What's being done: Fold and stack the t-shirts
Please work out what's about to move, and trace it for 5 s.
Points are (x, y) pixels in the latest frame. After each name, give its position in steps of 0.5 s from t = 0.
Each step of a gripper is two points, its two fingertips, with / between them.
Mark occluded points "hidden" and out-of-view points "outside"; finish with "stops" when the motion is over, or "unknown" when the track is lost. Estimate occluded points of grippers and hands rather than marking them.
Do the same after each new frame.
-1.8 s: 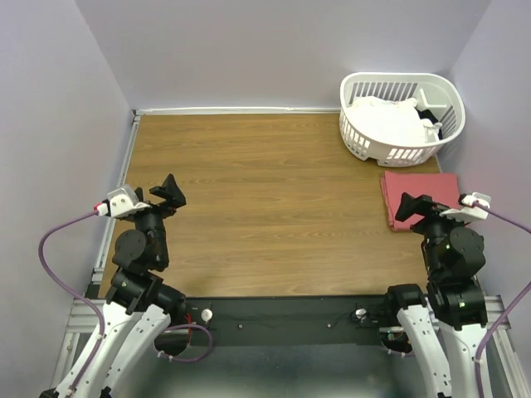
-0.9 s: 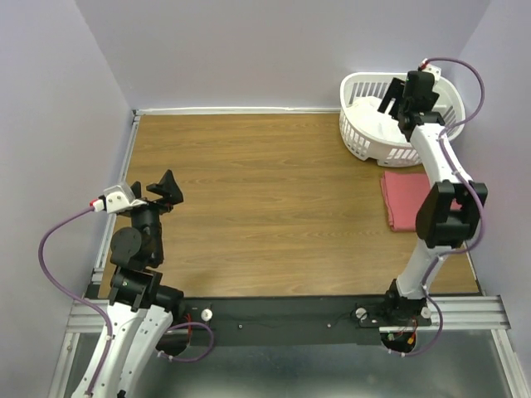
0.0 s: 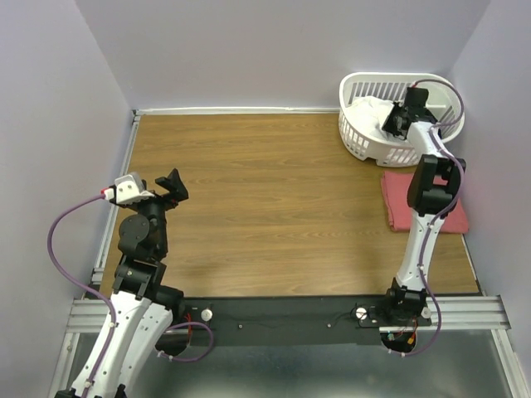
white printed t-shirt: (388, 121) (394, 111) (393, 91) (343, 76) (243, 152) (266, 181) (279, 185) (281, 183) (272, 187) stops
robot's left gripper: (145, 179)/(174, 169) (141, 179)/(170, 169) (140, 179)/(169, 169) (139, 180)/(168, 170) (139, 182)/(168, 172) (144, 181)/(174, 172) (145, 181)/(174, 172) (143, 181)/(172, 172) (155, 180)/(184, 172) (182, 188)/(208, 181) (197, 177)/(221, 169)
robot's right gripper: (382, 128)/(382, 128) (410, 68)/(410, 68) (415, 42)/(415, 42) outside (271, 87)/(271, 87) (305, 166)/(305, 166) (330, 69)/(330, 69) (224, 164)/(239, 152) (297, 170)/(315, 166) (300, 203)/(318, 199) (287, 217)/(307, 206)

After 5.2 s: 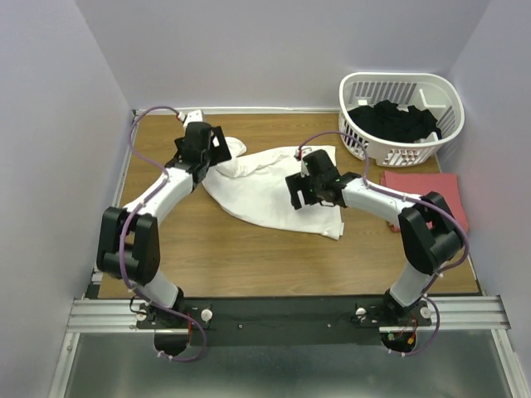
white printed t-shirt: (272, 187) (272, 187) (272, 201) (269, 218) (267, 225) (267, 225) (267, 225) (261, 183) (251, 106) (260, 134) (245, 165)
robot's left gripper: (199, 156)/(224, 149) (211, 149)/(232, 149) (205, 191)/(220, 190) (191, 202)/(212, 197) (200, 190)/(220, 189) (205, 196)/(215, 197) (208, 196)/(208, 196) (192, 160)/(192, 160) (155, 55)/(155, 55) (156, 158)/(166, 151) (162, 197)/(178, 184)
robot's right gripper: (293, 202)/(313, 194) (297, 193)/(317, 188) (298, 217)/(314, 214) (300, 236)/(319, 232) (293, 208)/(313, 202) (281, 181)/(301, 175) (286, 176)/(301, 171) (296, 171)/(296, 171) (331, 75)/(331, 75) (331, 143)/(335, 142) (325, 214)/(338, 214)

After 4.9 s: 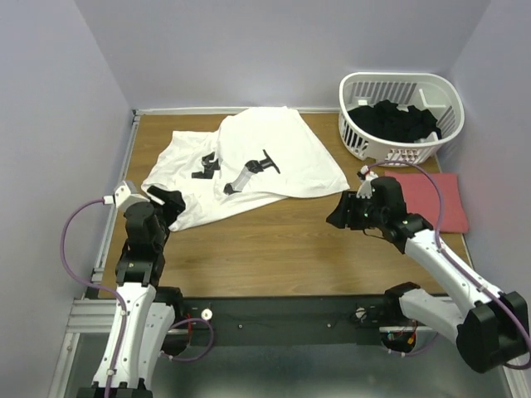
white printed t-shirt: (245, 165) (245, 165) (245, 165) (245, 165) (245, 165) (245, 167) (243, 183) (242, 190) (242, 190) (256, 184) (262, 182)
robot's left gripper: (164, 204)/(179, 191) (176, 192)/(196, 182) (163, 181)/(184, 171) (159, 181)/(180, 172) (158, 179)/(179, 170) (158, 179)/(179, 170) (156, 180)/(177, 170) (165, 188)/(185, 180) (174, 197)/(194, 190) (180, 175)/(199, 170) (178, 160)/(200, 154)
robot's right gripper: (327, 218)/(340, 219) (310, 188)/(324, 188) (249, 183)/(261, 181) (222, 182)/(232, 184) (213, 184)/(221, 186) (216, 199)/(216, 199) (235, 272)/(235, 271) (259, 233)/(268, 225) (311, 195)/(324, 195) (330, 207)/(342, 210) (299, 206)/(311, 207)

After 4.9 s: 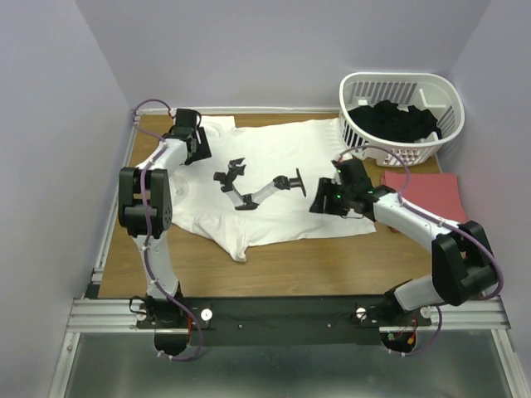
white printed t-shirt: (262, 182) (262, 182) (262, 182) (262, 182) (262, 182) (258, 187) (256, 190) (257, 192) (259, 195) stops
robot's left gripper: (182, 162)/(203, 157) (149, 171)/(174, 160) (151, 189)/(175, 179) (151, 188)/(175, 177) (151, 188)/(175, 177) (140, 194)/(162, 180) stops
robot's right gripper: (311, 209)/(324, 211) (252, 210)/(260, 210) (240, 218)/(246, 218) (239, 218)/(241, 218) (214, 233)/(214, 233) (181, 279)/(187, 274) (227, 243)/(236, 239) (274, 243)/(284, 239) (239, 224)/(245, 221) (193, 249)/(196, 246) (187, 263)/(190, 260)

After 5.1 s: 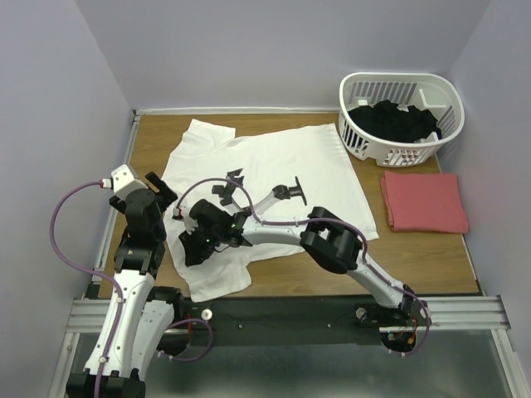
white printed t-shirt: (258, 198) (258, 199) (258, 199) (256, 205) (256, 205) (256, 205) (253, 208) (253, 208) (252, 196) (251, 181) (251, 177)
robot's left gripper: (141, 195)/(162, 181) (141, 195)/(162, 181) (141, 195)/(162, 182) (145, 195)/(166, 182) (170, 186)/(188, 178) (179, 202)/(193, 197) (175, 206)/(188, 201) (172, 201)/(188, 194) (177, 183)/(191, 178) (178, 157)/(191, 153) (167, 157)/(184, 150)
robot's right gripper: (187, 266)/(191, 262) (190, 264)/(193, 261) (196, 271)/(197, 269) (200, 278)/(203, 274) (297, 189)/(309, 188) (322, 209)/(335, 211) (330, 238)/(343, 241) (323, 216)/(336, 218) (318, 206)/(332, 207) (313, 183)/(326, 184) (315, 178)/(328, 178)

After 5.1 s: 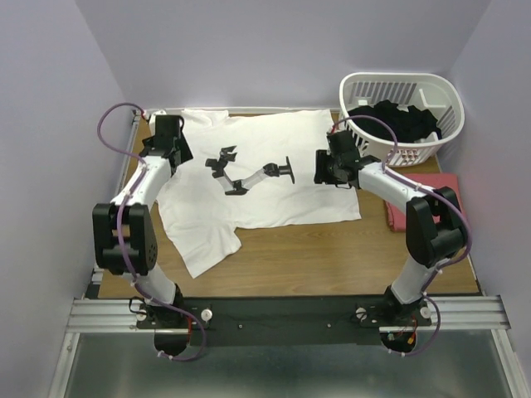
robot's left gripper: (165, 163)/(183, 156) (170, 208)/(187, 202) (166, 216)/(182, 208) (170, 228)/(178, 222) (180, 235)/(186, 230) (165, 203)/(171, 198) (148, 194)/(152, 192) (152, 189)/(154, 188) (157, 195)/(158, 195) (157, 195)/(157, 194) (153, 197)/(159, 193)
robot's right gripper: (315, 180)/(329, 180) (319, 197)/(333, 197) (320, 197)/(333, 197) (319, 199)/(332, 199) (318, 197)/(332, 197) (313, 198)/(325, 197) (240, 218)/(240, 217) (200, 240)/(200, 240) (203, 252)/(203, 251) (211, 258)/(211, 258) (215, 259)/(218, 256)

